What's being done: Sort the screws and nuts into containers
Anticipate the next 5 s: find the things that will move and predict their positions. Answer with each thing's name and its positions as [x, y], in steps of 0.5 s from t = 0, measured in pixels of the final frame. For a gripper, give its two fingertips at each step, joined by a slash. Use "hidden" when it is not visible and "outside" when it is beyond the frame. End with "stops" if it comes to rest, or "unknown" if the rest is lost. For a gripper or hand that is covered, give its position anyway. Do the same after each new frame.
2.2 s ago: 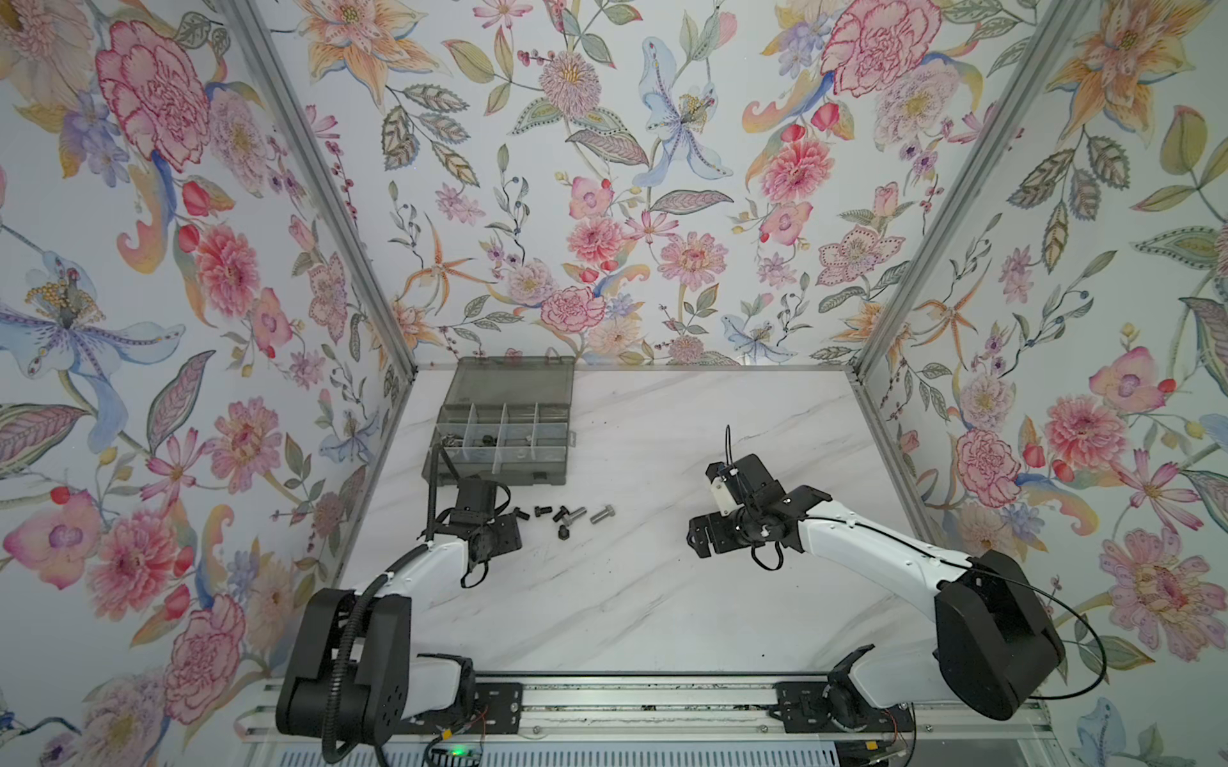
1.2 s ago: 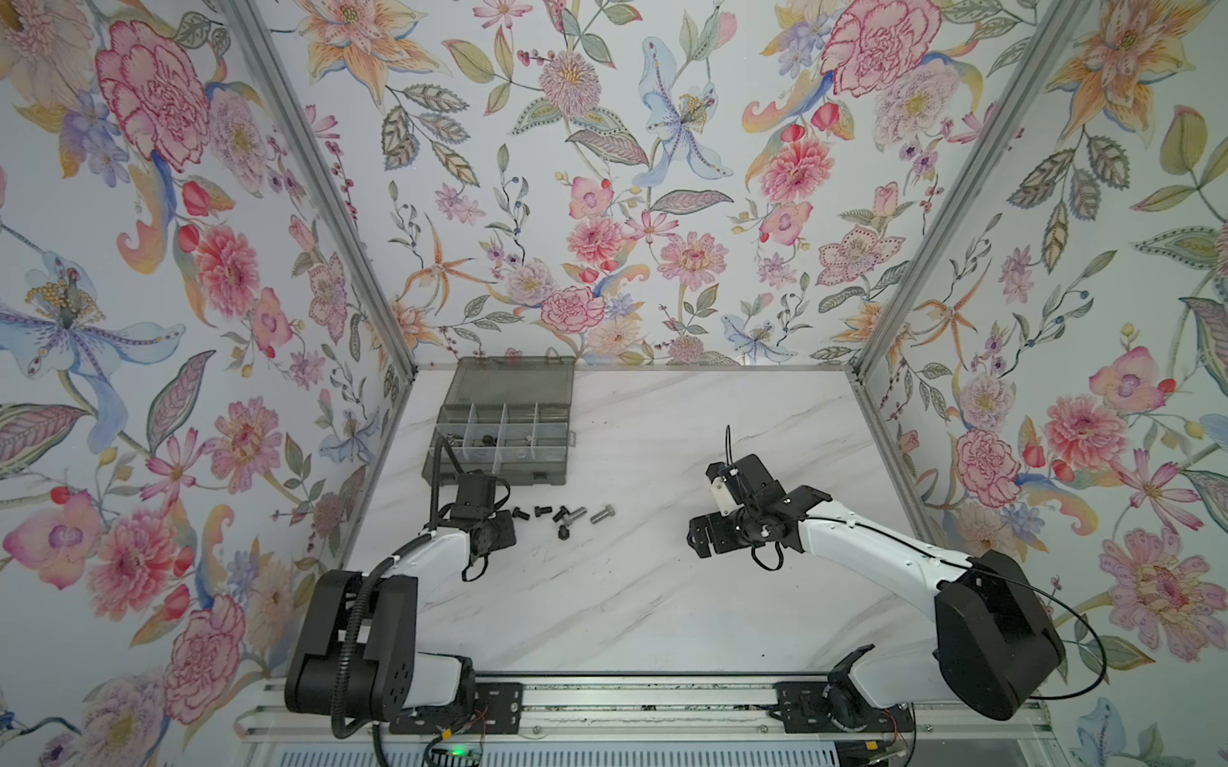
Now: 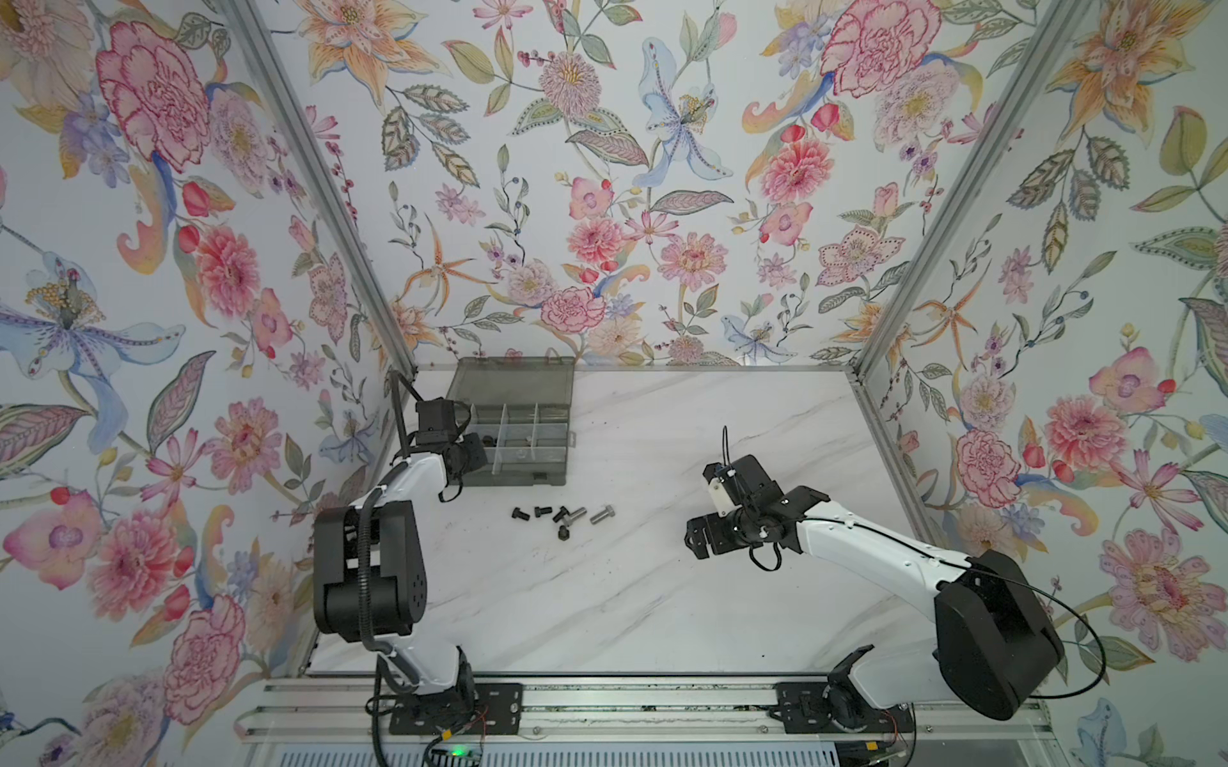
robot's left gripper: [465, 456]/[475, 452] [473, 462]/[483, 458] [469, 455]/[492, 447] [507, 490]/[534, 485] [504, 521]/[532, 513] [505, 521]/[532, 513] [508, 518]/[522, 514] [510, 519]/[518, 517] [511, 491]/[517, 490] [467, 442]/[472, 440] [474, 466]/[479, 465]

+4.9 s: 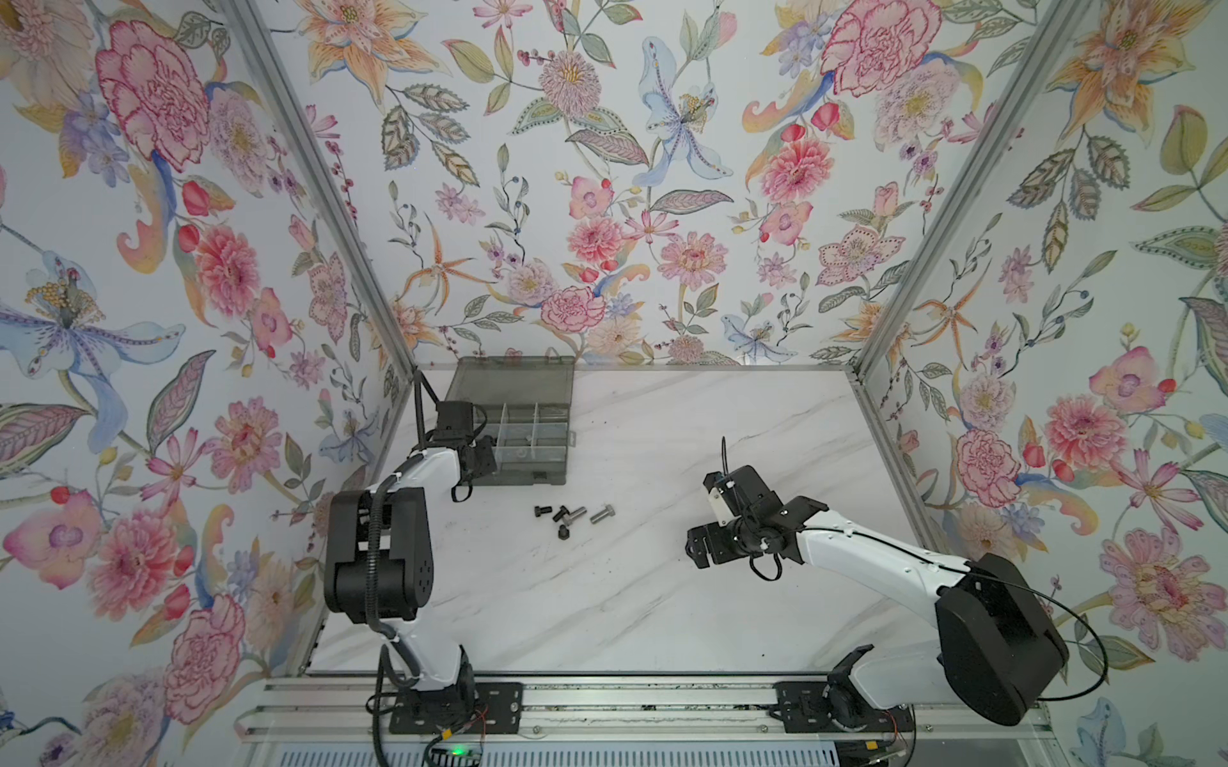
robot's left gripper: [473, 464]/[479, 463] [472, 466]/[487, 462] [492, 453]/[512, 450] [524, 495]/[544, 494] [530, 504]/[550, 503] [535, 500]/[554, 500] [540, 498]/[552, 498] [535, 509]/[546, 509] [536, 514]/[544, 514] [538, 514]/[541, 514] [526, 505]/[530, 505]

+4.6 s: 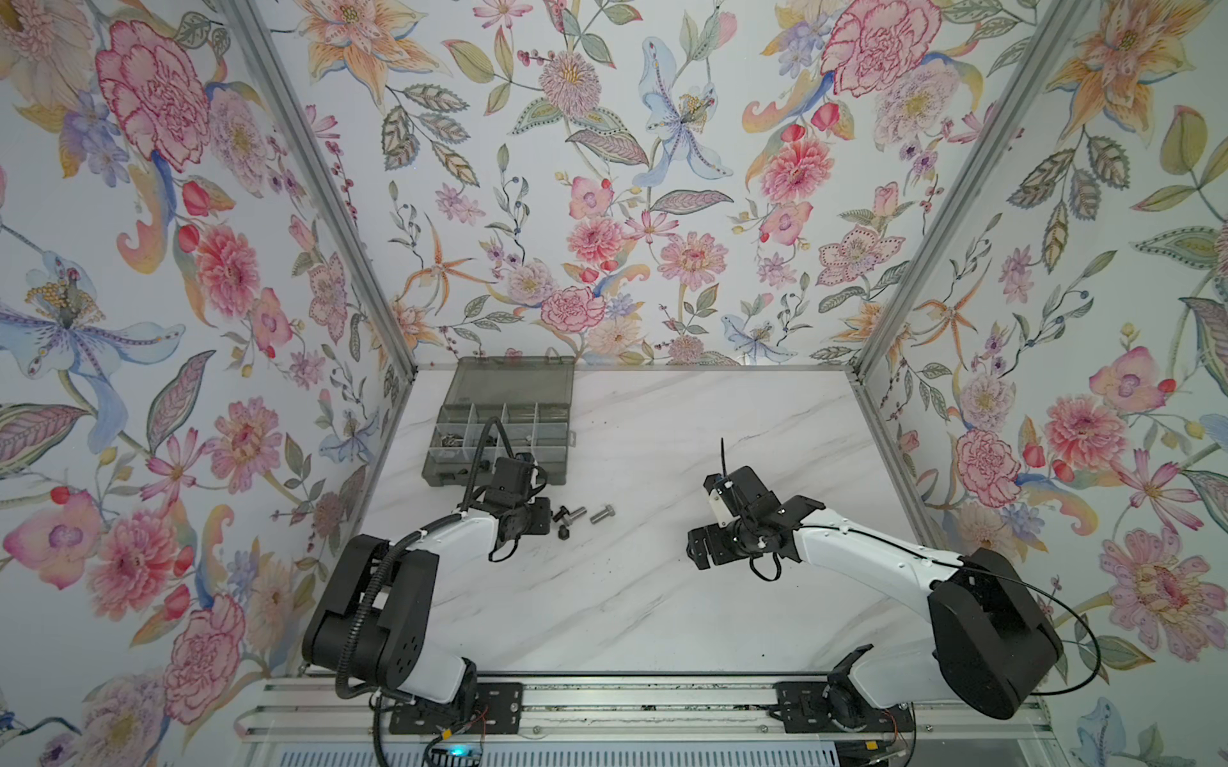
robot's left gripper: [537, 514]/[541, 514] [523, 500]/[526, 500] [460, 460]/[464, 459] [464, 462]/[467, 461] [455, 460]/[476, 454] [500, 469]/[527, 465] [540, 535]/[567, 534] [550, 534]/[578, 534] [553, 535]/[580, 537] stops

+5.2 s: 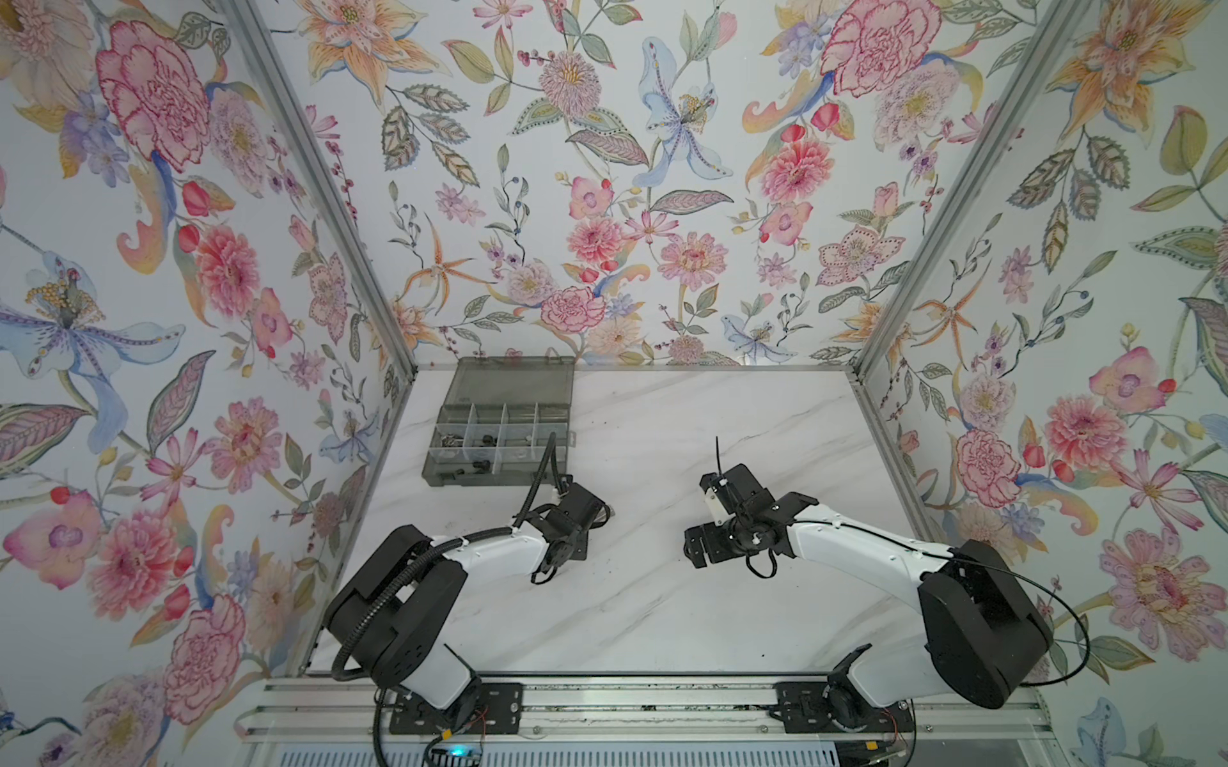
robot's left gripper: [557, 535]/[567, 536] [533, 512]/[543, 512] [477, 441]/[488, 440] [469, 455]/[479, 453] [468, 462]/[485, 459] [492, 454]/[518, 452] [527, 504]/[553, 504] [535, 505]/[560, 506] stops

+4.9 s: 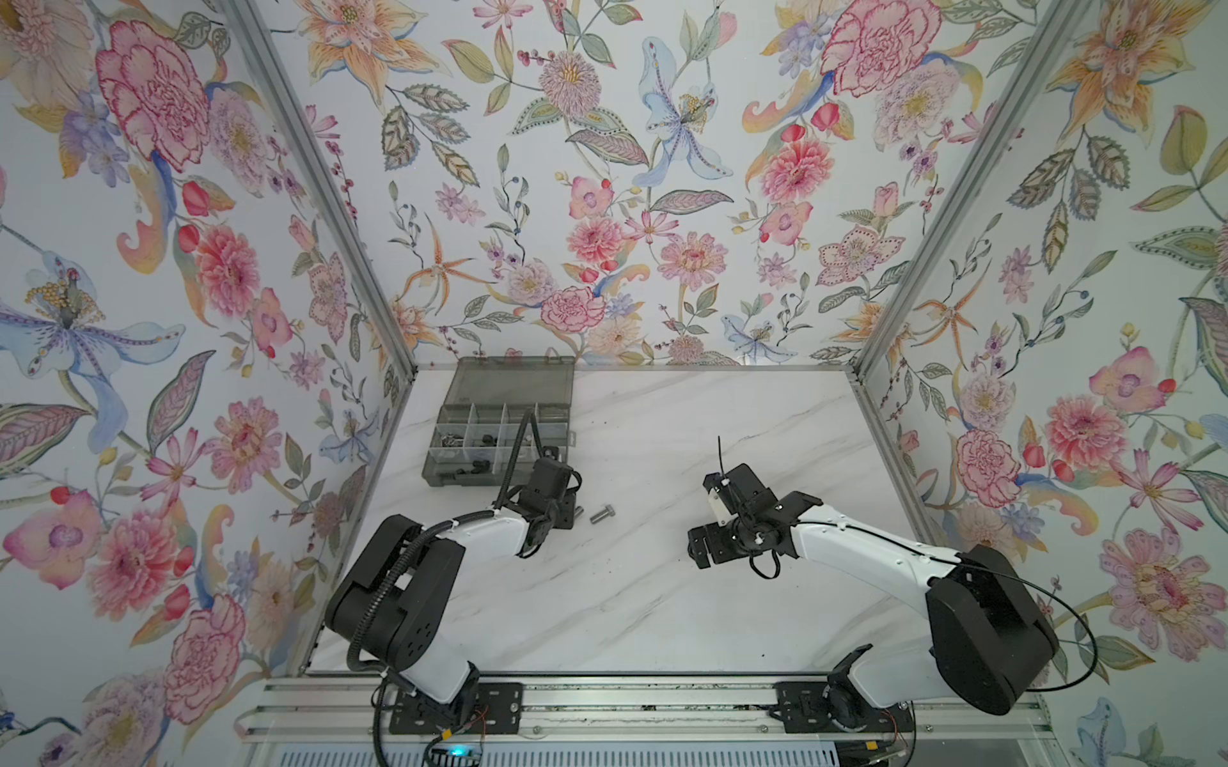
robot's left gripper: [543, 501]/[569, 503] [548, 502]/[570, 503] [552, 507]/[568, 507] [552, 508]/[565, 509] [556, 504]/[567, 505] [532, 485]/[543, 485] [475, 454]/[486, 451] [471, 462]/[482, 459] [469, 464]/[485, 460] [480, 452]/[506, 448] [537, 502]/[566, 506]

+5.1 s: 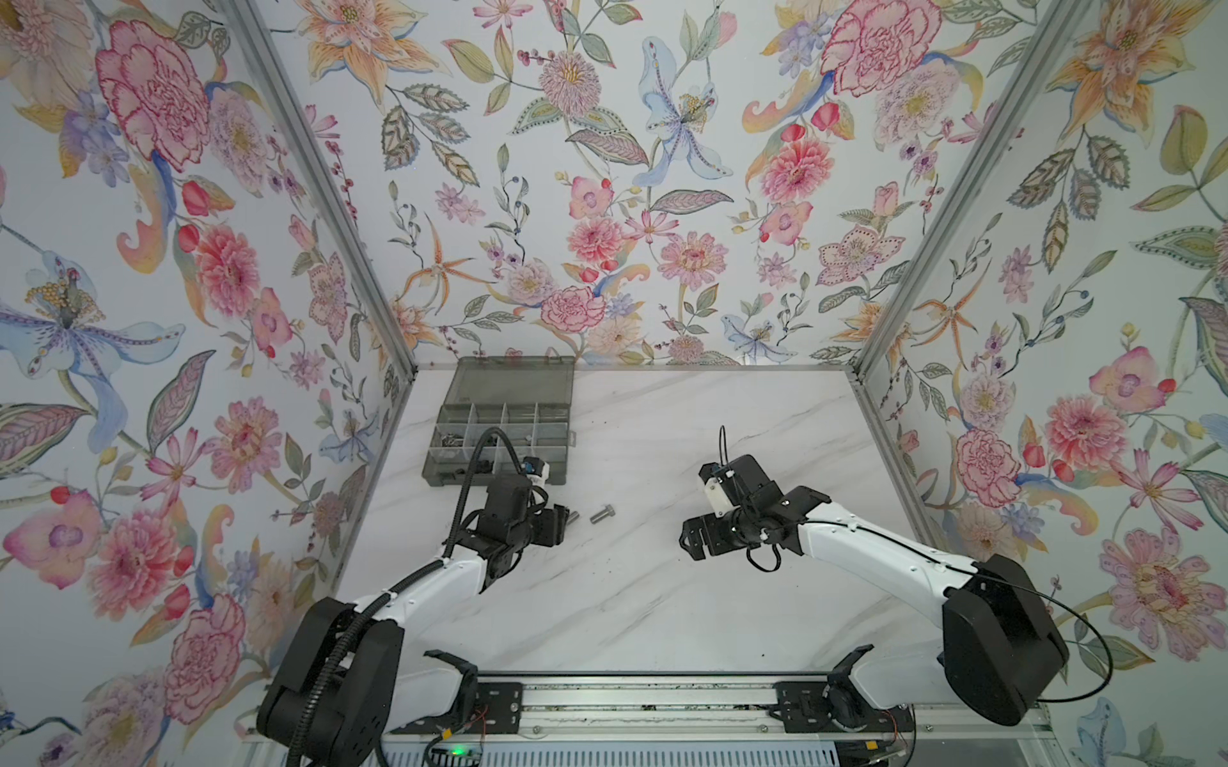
robot's left gripper: [539, 509]/[569, 514] [544, 519]/[576, 525] [548, 516]/[580, 523] [556, 518]/[581, 524] [561, 520]/[580, 525] [564, 524]/[575, 527] [565, 524]/[575, 527] [541, 476]/[552, 477] [511, 448]/[522, 447] [520, 458]/[531, 458] [520, 461]/[532, 461]
robot's right gripper: [680, 541]/[719, 529] [668, 532]/[704, 518] [657, 526]/[687, 513] [657, 526]/[687, 514] [658, 524]/[687, 514] [661, 523]/[690, 514] stops

